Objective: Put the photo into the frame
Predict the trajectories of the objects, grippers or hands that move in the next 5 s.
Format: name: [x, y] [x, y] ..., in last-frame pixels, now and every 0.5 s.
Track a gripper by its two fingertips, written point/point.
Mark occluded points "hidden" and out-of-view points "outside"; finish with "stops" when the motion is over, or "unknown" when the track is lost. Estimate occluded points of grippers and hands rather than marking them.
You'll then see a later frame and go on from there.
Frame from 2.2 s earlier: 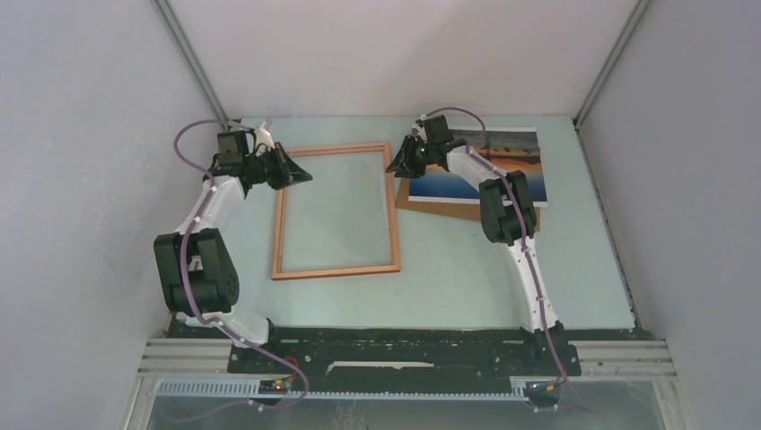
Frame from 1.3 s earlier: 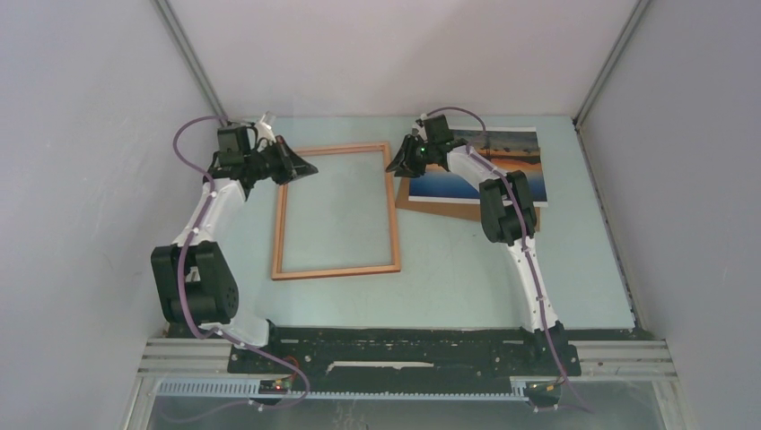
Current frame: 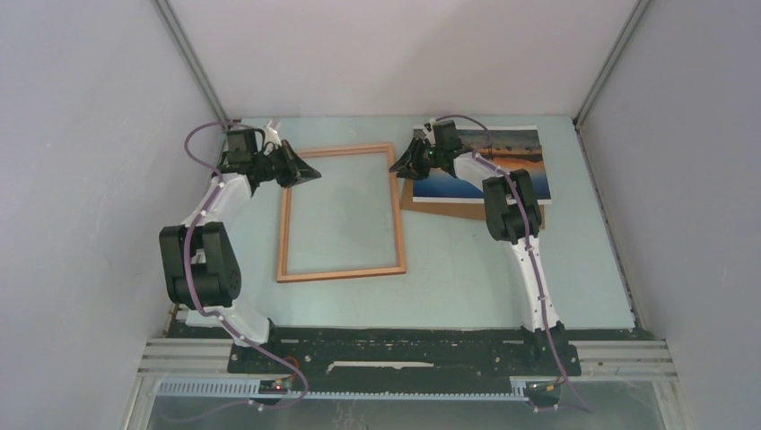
robot's left gripper: [321, 174]/[321, 174] [324, 170]/[324, 170] [327, 167]/[327, 167] [327, 167]/[327, 167] [322, 173]/[323, 172] [313, 183]/[322, 177] [304, 190]/[319, 181] [300, 195]/[316, 185] [290, 197]/[312, 186] [272, 192]/[299, 185] [270, 194]/[297, 186]

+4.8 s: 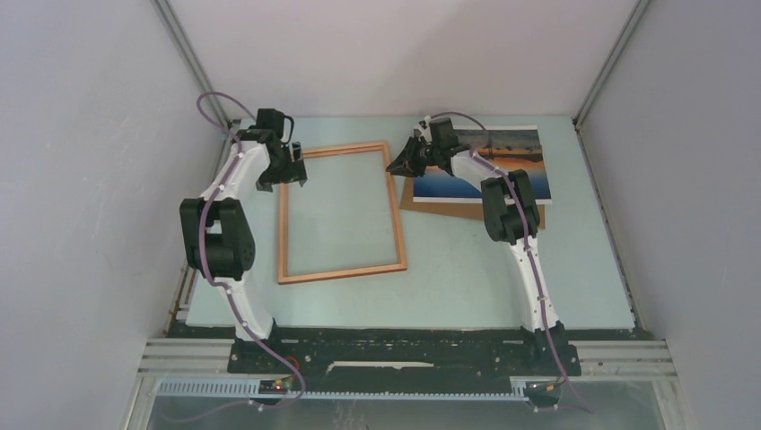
robot's left gripper: [272, 190]/[299, 184] [270, 205]/[296, 196] [282, 205]/[306, 195] [289, 204]/[311, 194] [280, 195]/[304, 185] [297, 178]/[324, 168] [333, 175]/[357, 168] [359, 173]/[384, 174] [366, 173]/[390, 175] [359, 172]/[382, 173] [360, 172]/[383, 172]
robot's right gripper: [388, 170]/[390, 173] [387, 170]/[391, 173] [387, 170]/[391, 173] [387, 169]/[391, 173] [385, 168]/[392, 173] [389, 168]/[401, 174] [445, 184]/[459, 192] [527, 187]/[535, 203] [544, 193]/[546, 207] [551, 195]/[552, 208] [552, 191]/[552, 200]

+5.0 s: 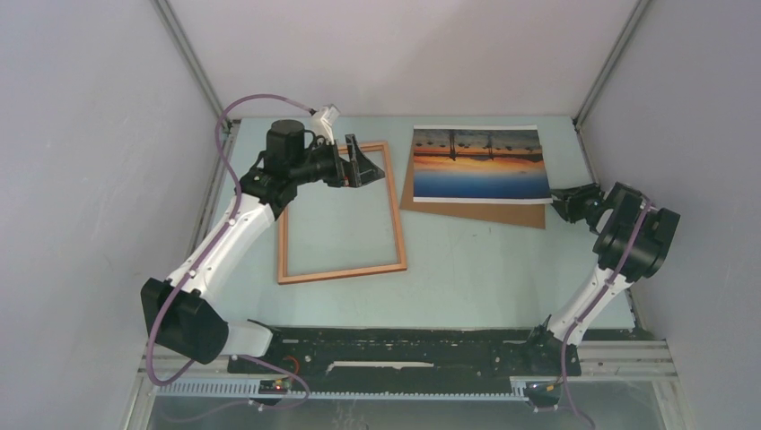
sunset photo: [479, 164] [472, 175] [465, 186] [458, 197] [468, 198] [480, 197] [490, 192] [490, 192] [450, 199] [370, 190] [344, 191]
robot's left gripper: [360, 172]/[383, 172] [360, 172]/[382, 172] [357, 171]/[380, 171] [364, 178]/[390, 185] [408, 199]/[438, 223] [439, 211]/[473, 235] [448, 214]/[475, 231] [467, 219]/[467, 219] [441, 202]/[441, 202] [358, 168]/[358, 168] [329, 161]/[329, 161]
robot's right gripper: [552, 191]/[552, 200] [544, 186]/[544, 188] [545, 166]/[545, 166] [519, 171]/[519, 171] [515, 176]/[515, 176] [521, 173]/[521, 173] [523, 173]/[523, 173] [523, 175]/[523, 175] [520, 150]/[541, 162] [526, 113]/[551, 125] [462, 143]/[482, 155]

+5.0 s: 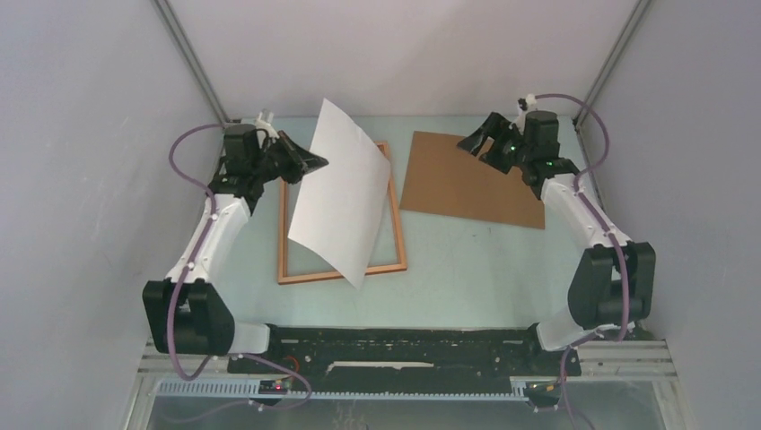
sunset photo: [342, 192] [340, 196] [338, 200] [335, 204] [339, 206] stops
robot's left gripper: [325, 161]/[325, 161] [298, 176]/[298, 176] [296, 187]/[296, 187] [297, 185]/[297, 185] [309, 192]/[309, 192] [302, 196]/[306, 189] [271, 196]/[287, 182] [271, 182]/[294, 169] [322, 177]/[344, 172] [399, 194]/[421, 192] [418, 176]/[442, 167]
robot's right gripper: [459, 145]/[478, 157] [450, 147]/[469, 158] [448, 147]/[466, 157] [447, 148]/[465, 158] [447, 148]/[465, 158] [446, 149]/[464, 159] [446, 150]/[463, 159] [452, 151]/[469, 162] [511, 173]/[523, 192] [536, 188]/[546, 209] [538, 193]/[550, 213]

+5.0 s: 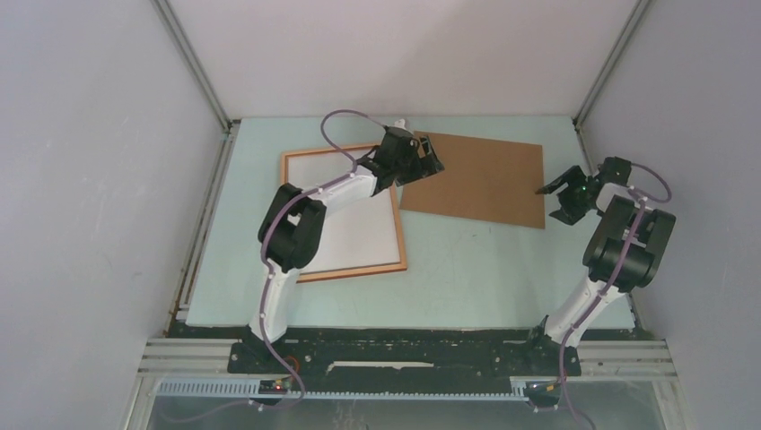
brown backing board: [474, 178] [474, 178] [474, 178] [475, 178] [478, 178] [471, 182] [465, 186] [447, 199] [442, 198] [439, 189] [437, 187]
robot's left gripper: [417, 175]/[441, 166] [394, 174]/[420, 163] [397, 181]/[422, 169] [400, 185]/[425, 173] [409, 185]/[432, 172] [413, 180]/[434, 165] [402, 189]/[423, 173] [380, 223]/[401, 207] [377, 221]/[396, 204] [377, 204]/[393, 188] [382, 206]/[399, 192]
robot's right gripper: [537, 193]/[549, 213] [523, 186]/[537, 204] [540, 187]/[559, 204] [537, 190]/[557, 206] [528, 190]/[547, 206] [531, 191]/[548, 208] [519, 198]/[537, 213] [499, 201]/[518, 213] [495, 201]/[514, 213] [494, 202]/[513, 214] [488, 206]/[507, 218]

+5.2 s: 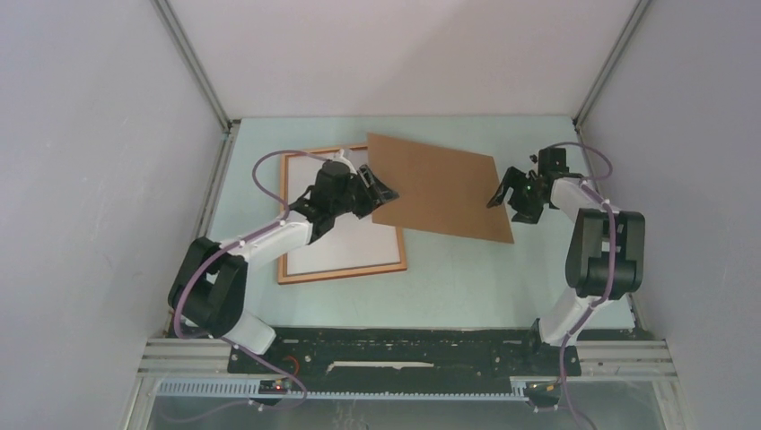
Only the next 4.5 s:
brown backing board: [436, 188] [441, 185] [424, 182] [405, 181] [401, 184] [408, 149] [419, 135] [370, 173] [342, 178] [337, 181]
robot's left gripper: [385, 203]/[397, 194] [397, 194]/[397, 194] [384, 187]/[384, 187] [370, 185]/[370, 185] [365, 185]/[365, 185] [350, 168]/[368, 153] [257, 155]/[287, 146] [237, 176]/[275, 169] [248, 188]/[286, 182] [254, 179]/[293, 175]
robot's right gripper: [489, 206]/[511, 219] [487, 204]/[511, 216] [426, 216]/[451, 200] [404, 233]/[427, 212] [411, 214]/[411, 214] [427, 199]/[427, 199] [460, 156]/[460, 156] [397, 161]/[397, 161] [373, 150]/[373, 150] [367, 157]/[367, 157]

